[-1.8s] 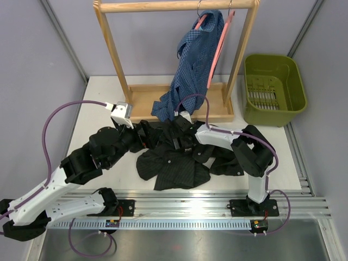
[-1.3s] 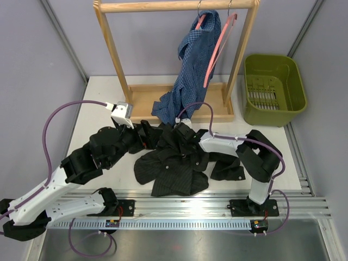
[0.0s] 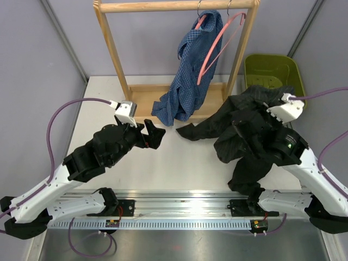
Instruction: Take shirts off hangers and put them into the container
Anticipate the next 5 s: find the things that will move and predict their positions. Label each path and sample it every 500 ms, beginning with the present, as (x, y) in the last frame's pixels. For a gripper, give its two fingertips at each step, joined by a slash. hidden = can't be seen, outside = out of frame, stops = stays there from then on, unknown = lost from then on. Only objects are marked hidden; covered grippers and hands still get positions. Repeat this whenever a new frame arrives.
black pinstriped shirt: (245, 133) (265, 89) (278, 58) (291, 33) (289, 40) (282, 60) (274, 81) (271, 86) stops
robot's left gripper: (144, 125)/(164, 130) (144, 126)/(163, 130) (143, 126)/(162, 131) (141, 125)/(161, 130) (145, 126)/(165, 130) (145, 127)/(165, 130) (152, 129)/(171, 133) (147, 130)/(166, 134) (141, 128)/(160, 133) (136, 125)/(155, 130) (139, 122)/(159, 127)
robot's right gripper: (264, 109)/(264, 109) (280, 48)/(280, 48) (300, 5)/(300, 5) outside outside (300, 11)/(300, 11) (280, 67)/(280, 67) (262, 94)/(262, 94) (272, 44)/(293, 54) (244, 90)/(261, 92) (233, 102)/(248, 101)

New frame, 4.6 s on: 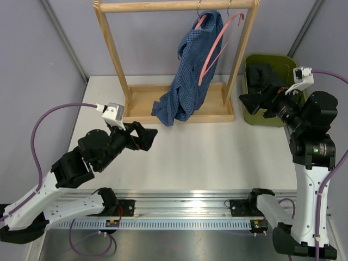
blue checked shirt: (191, 72) (191, 72) (191, 72) (191, 72) (191, 72) (190, 72) (189, 73) (191, 73) (193, 74) (200, 80) (212, 90)
pink hanger with wavy bar: (199, 41) (199, 41) (199, 41) (199, 41) (199, 41) (197, 41) (197, 40) (200, 40) (199, 41) (202, 42) (213, 45)
robot's left gripper: (137, 125)/(157, 130) (140, 121)/(160, 126) (139, 120)/(159, 125) (136, 122)/(155, 127) (132, 126)/(151, 131) (129, 128)/(147, 132) stops
robot's right gripper: (242, 96)/(258, 96) (227, 105)/(241, 102) (202, 97)/(215, 90) (168, 65)/(188, 60) (173, 57)/(193, 56) (181, 55)/(193, 55) (195, 58)/(198, 59) (202, 56)/(205, 56) (197, 48)/(200, 48) (208, 50)/(211, 49) (214, 50)/(217, 49)

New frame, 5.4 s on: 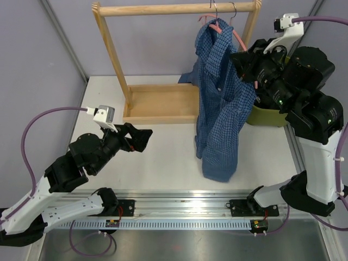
blue checked shirt: (222, 98) (222, 128) (209, 140) (200, 148) (200, 147) (200, 147) (197, 146) (193, 136) (185, 130) (179, 124) (174, 126)
pink hanger with wavy bar: (222, 46) (204, 87) (187, 105) (175, 114) (176, 112) (177, 112) (177, 110) (177, 101) (169, 96) (162, 89) (150, 90)
robot's left gripper: (132, 126)/(151, 130) (129, 120)/(148, 124) (135, 102)/(152, 111) (160, 98)/(178, 106) (168, 96)/(182, 100) (177, 95)/(177, 95) (179, 93)/(179, 93) (180, 80)/(180, 80) (170, 75)/(170, 75) (161, 67)/(161, 67) (134, 58)/(134, 58)
robot's right gripper: (233, 54)/(235, 54) (230, 101)/(232, 99) (203, 114)/(204, 112) (202, 114)/(203, 113) (203, 114)/(205, 113) (205, 116)/(206, 115) (199, 128)/(208, 116) (209, 143)/(221, 130) (212, 146)/(226, 135) (215, 146)/(215, 146) (235, 138)/(235, 138)

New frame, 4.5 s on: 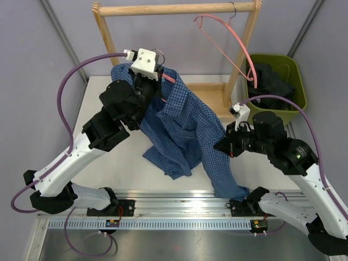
blue checked shirt: (178, 124) (174, 126) (169, 129) (178, 147) (182, 154) stops
pink hanger with wavy bar: (162, 88) (149, 90) (121, 106) (169, 129) (174, 145) (185, 138) (197, 131) (203, 130) (203, 131) (201, 117) (201, 85)
robot's left gripper: (161, 67)/(161, 67) (134, 58)/(134, 58) (98, 68)/(98, 68) (159, 95)/(159, 95) (169, 116)/(169, 116) (186, 107)/(186, 107) (197, 104)/(197, 104) (201, 100)/(201, 100) (192, 99)/(213, 107) (113, 91)/(136, 93) (127, 112)/(149, 113)
robot's right gripper: (215, 146)/(215, 146) (235, 138)/(235, 138) (229, 134)/(229, 134) (223, 132)/(223, 132) (213, 131)/(228, 129) (223, 108)/(244, 103) (205, 121)/(221, 115) (209, 129)/(211, 128) (205, 130)/(207, 130) (209, 124)/(211, 124) (202, 87)/(204, 87)

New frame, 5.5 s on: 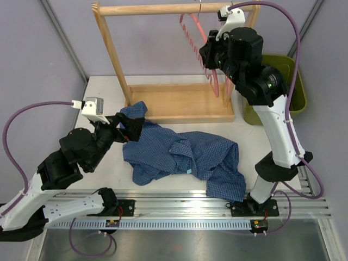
blue checked shirt: (182, 155) (182, 155) (182, 155) (182, 155) (182, 155) (181, 155) (193, 154) (245, 144) (271, 110) (284, 84) (293, 57)
pink hanger with wavy bar: (201, 50) (198, 48) (196, 47) (194, 47) (194, 48) (193, 48) (192, 48) stops
robot's left gripper: (123, 116)/(144, 118) (122, 117)/(142, 118) (122, 119)/(142, 119) (120, 121)/(141, 121) (119, 123)/(140, 123) (120, 123)/(140, 124) (119, 123)/(139, 124) (126, 123)/(146, 125) (130, 124)/(150, 126) (128, 122)/(148, 125) (124, 121)/(144, 123)
robot's right gripper: (201, 50)/(204, 49) (194, 49)/(197, 49) (185, 63)/(207, 60) (178, 124)/(196, 115) (177, 148)/(195, 142) (174, 156)/(187, 153) (200, 144)/(200, 144) (261, 121)/(261, 121) (278, 67)/(278, 67) (311, 27)/(311, 27) (324, 0)/(324, 0)

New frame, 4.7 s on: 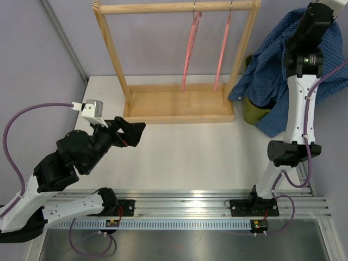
black pinstriped shirt: (269, 87) (269, 87) (269, 87) (269, 87) hidden hidden hidden hidden hidden (264, 99) (264, 99)
blue checked shirt: (291, 71) (291, 55) (286, 52) (276, 65) (269, 83) (268, 88) (266, 88) (267, 88) (266, 87) (268, 87) (273, 90)
green plastic basket: (273, 90) (273, 90) (273, 90) (273, 90) (273, 91) (270, 97) stops
robot's left gripper: (125, 121)/(145, 123) (128, 121)/(149, 123) (131, 121)/(152, 123) (132, 124)/(153, 126) (132, 125)/(152, 127) (131, 125)/(151, 127) (130, 126)/(150, 128) (129, 126)/(149, 128) (130, 127)/(149, 129) (130, 127)/(150, 129) (133, 126)/(153, 128)
robot's right gripper: (322, 17)/(322, 17) outside (314, 3)/(314, 3) (287, 51)/(287, 51) (264, 98)/(264, 98) (260, 93)/(271, 98) (263, 61)/(279, 69) (251, 74)/(257, 78) (269, 77)/(269, 77) (303, 81)/(303, 81) (324, 81)/(324, 81)

